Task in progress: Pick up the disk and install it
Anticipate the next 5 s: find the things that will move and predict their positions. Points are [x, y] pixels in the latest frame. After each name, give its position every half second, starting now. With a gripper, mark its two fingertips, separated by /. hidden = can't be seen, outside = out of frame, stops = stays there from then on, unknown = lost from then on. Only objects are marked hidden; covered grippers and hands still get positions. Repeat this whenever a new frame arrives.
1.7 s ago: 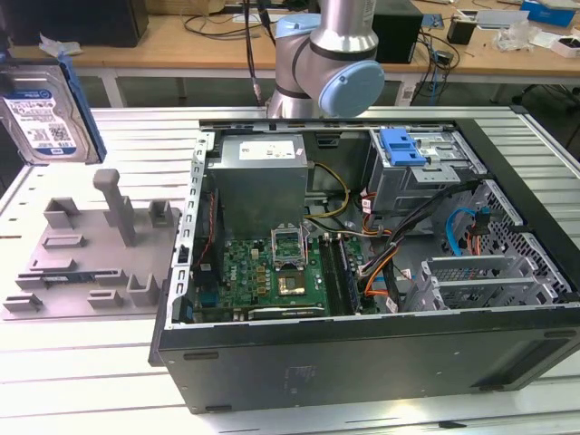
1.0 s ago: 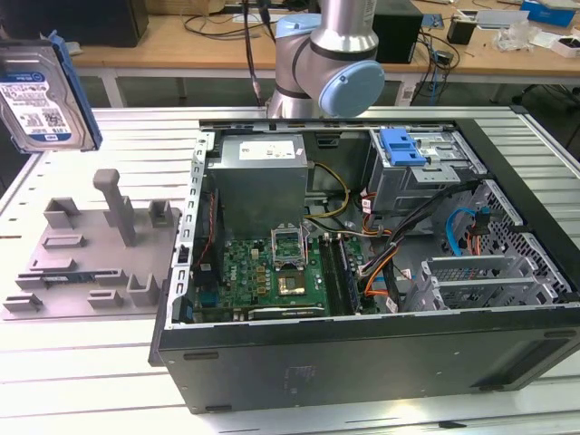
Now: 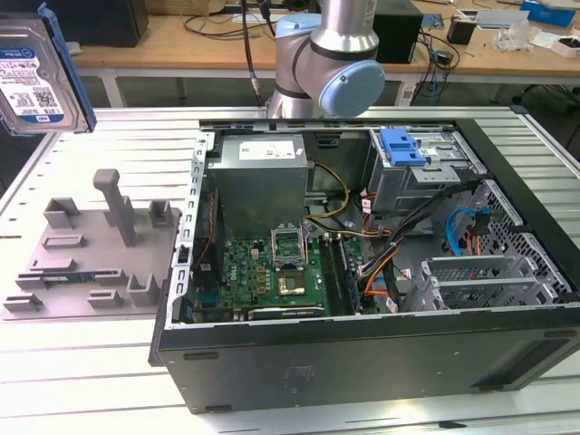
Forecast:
hard disk in blue caddy: [32, 74] [29, 65] [27, 60] [27, 60] [26, 58] [25, 58] [27, 58] [33, 60] [42, 63] [51, 66] [59, 69]
gripper: outside outside outside outside outside outside outside outside [6, 24]/outside [14, 26]/[4, 37] [22, 30]/[13, 41]

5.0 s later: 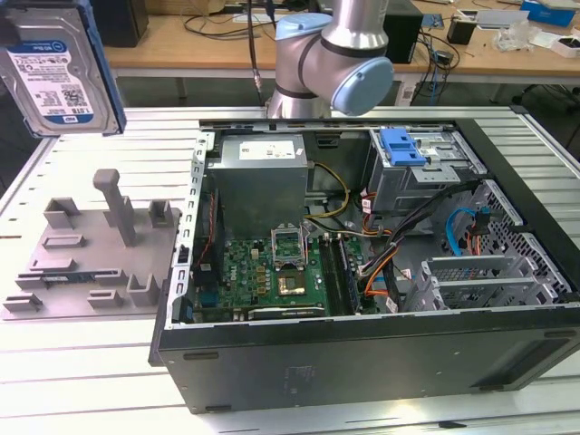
hard disk in blue caddy: [59, 69] [70, 73] [80, 78] [91, 81] [101, 85] [115, 89] [129, 93] [152, 100] [175, 107] [199, 114] [224, 121]
gripper: [22, 30]/[13, 41] [33, 33]/[24, 45] [45, 36]/[37, 48] [57, 40]/[49, 52] [70, 44]/[63, 56] [82, 46]/[75, 60] [99, 51]/[93, 65] [122, 57]/[117, 71] [150, 65]/[147, 80] [173, 71]/[171, 86] [203, 78]/[202, 95]

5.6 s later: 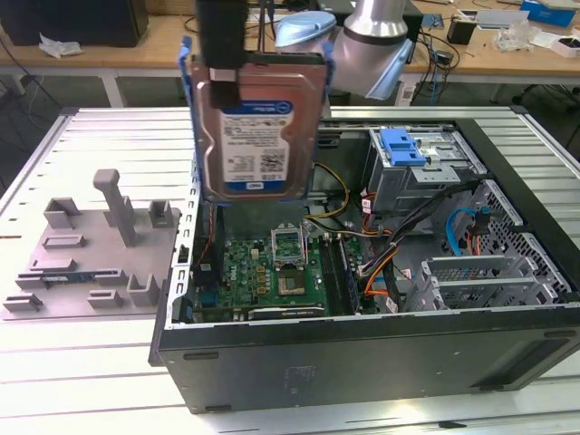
hard disk in blue caddy: [256, 129] [297, 141] [324, 148] [328, 150] [332, 151] [332, 151] [333, 151] [333, 151] [333, 151] [338, 151] [348, 150]
gripper: [234, 86]/[235, 103] [278, 97]/[281, 116] [304, 106]/[309, 126] [305, 106]/[310, 126] [305, 106]/[311, 126] [305, 106]/[311, 126] [306, 106]/[311, 126] [306, 106]/[311, 126] [306, 106]/[312, 126] [310, 106]/[316, 126] [322, 106]/[328, 126]

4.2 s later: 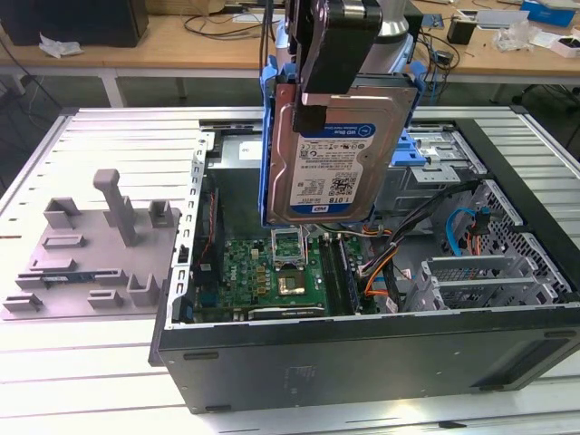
hard disk in blue caddy: [333, 151] [342, 150] [352, 150] [362, 149] [365, 150] [367, 152] [370, 155] [374, 158] [387, 161] [410, 163] [443, 165]
gripper: [306, 106]/[312, 126] [315, 106]/[321, 126] [326, 106]/[332, 126] [336, 105]/[343, 125] [338, 105]/[345, 126] [338, 107]/[345, 128] [342, 112]/[348, 132] [346, 114]/[351, 135] [360, 116]/[365, 136] [383, 119]/[390, 140] [416, 121]/[425, 141]

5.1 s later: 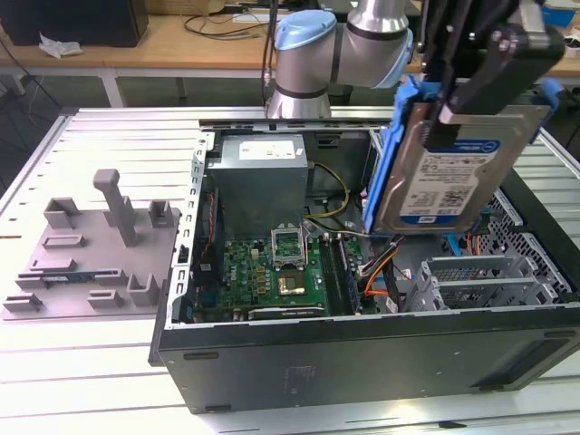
hard disk in blue caddy: [449, 166] [471, 168] [493, 169] [502, 172] [511, 174] [520, 176] [526, 177] [528, 179] [529, 179] [531, 179] [534, 180]
gripper: [423, 121]/[432, 141] [453, 123]/[464, 143] [475, 127]/[488, 147] [493, 130]/[507, 150] [504, 133]/[518, 154] [505, 134]/[520, 154] [507, 135]/[522, 155] [509, 136]/[524, 157] [510, 136]/[525, 157] [513, 136]/[528, 157] [515, 138]/[532, 159]

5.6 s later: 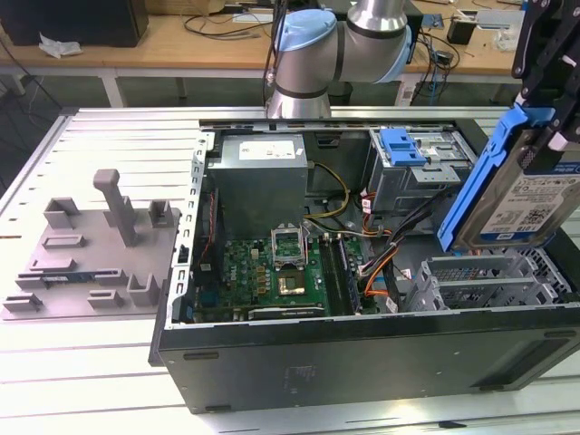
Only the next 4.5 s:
hard disk in blue caddy: [535, 185] [536, 189] [536, 193] [534, 194] [533, 195] [532, 196] [531, 198] [528, 201] [526, 205] [523, 209]
gripper: [515, 143]/[532, 164] [517, 148]/[534, 170] [516, 150]/[533, 171] [515, 151]/[532, 172] [513, 152]/[529, 174] [512, 154]/[528, 176] [510, 157]/[526, 179] [508, 160]/[524, 182] [506, 164]/[521, 185] [505, 170]/[519, 192]

